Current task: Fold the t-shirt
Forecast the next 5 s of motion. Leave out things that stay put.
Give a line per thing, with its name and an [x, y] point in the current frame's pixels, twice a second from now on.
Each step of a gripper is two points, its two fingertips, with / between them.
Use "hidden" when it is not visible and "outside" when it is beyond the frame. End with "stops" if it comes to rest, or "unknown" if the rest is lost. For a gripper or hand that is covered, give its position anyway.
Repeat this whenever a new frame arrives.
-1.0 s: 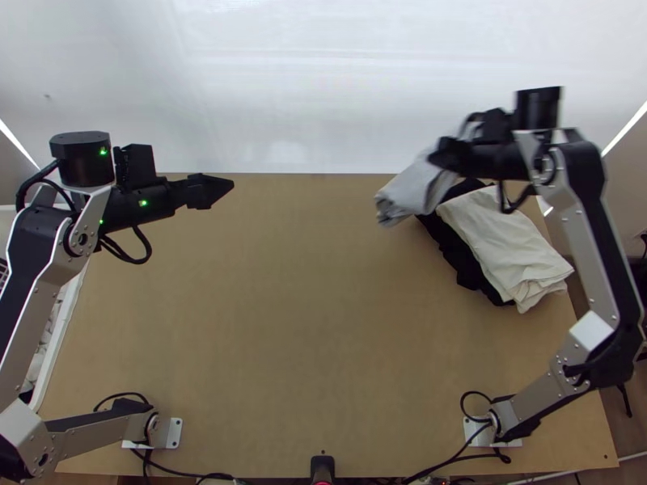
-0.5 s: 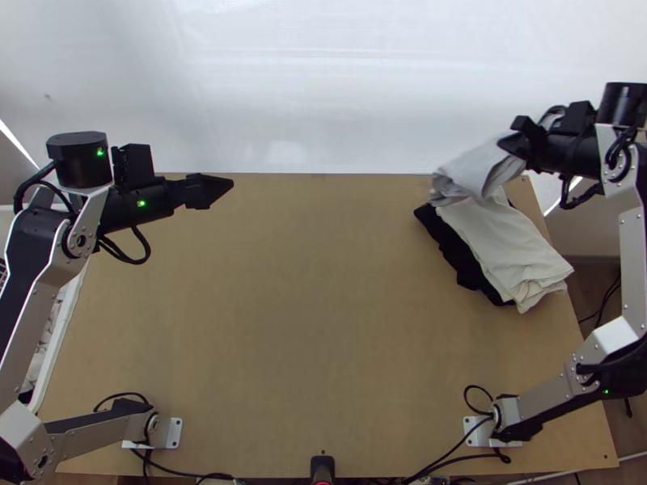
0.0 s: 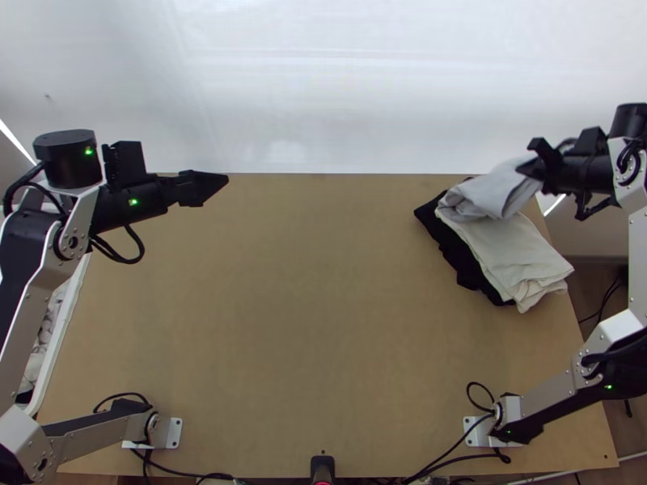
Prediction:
folded light gray t-shirt: [492, 191] [503, 212] [514, 232] [514, 232] [508, 237] stops
robot's left gripper: [206, 184]/[232, 180] [195, 180]/[220, 175] [191, 181]/[214, 175] [189, 181]/[211, 174] [184, 176]/[206, 169] [155, 186]/[181, 180] [65, 228]/[103, 221] [67, 281]/[106, 271] [79, 289]/[117, 279] [84, 300]/[121, 287] [88, 305]/[125, 293]
robot's right gripper: [515, 168]/[518, 172] [545, 230]/[553, 237] [560, 256]/[599, 280] [538, 217]/[577, 233] [517, 243]/[555, 256] [476, 209]/[515, 214] [481, 200]/[531, 197] [481, 245]/[526, 246] [469, 269]/[511, 268] [470, 288]/[512, 286] [462, 294]/[503, 289]

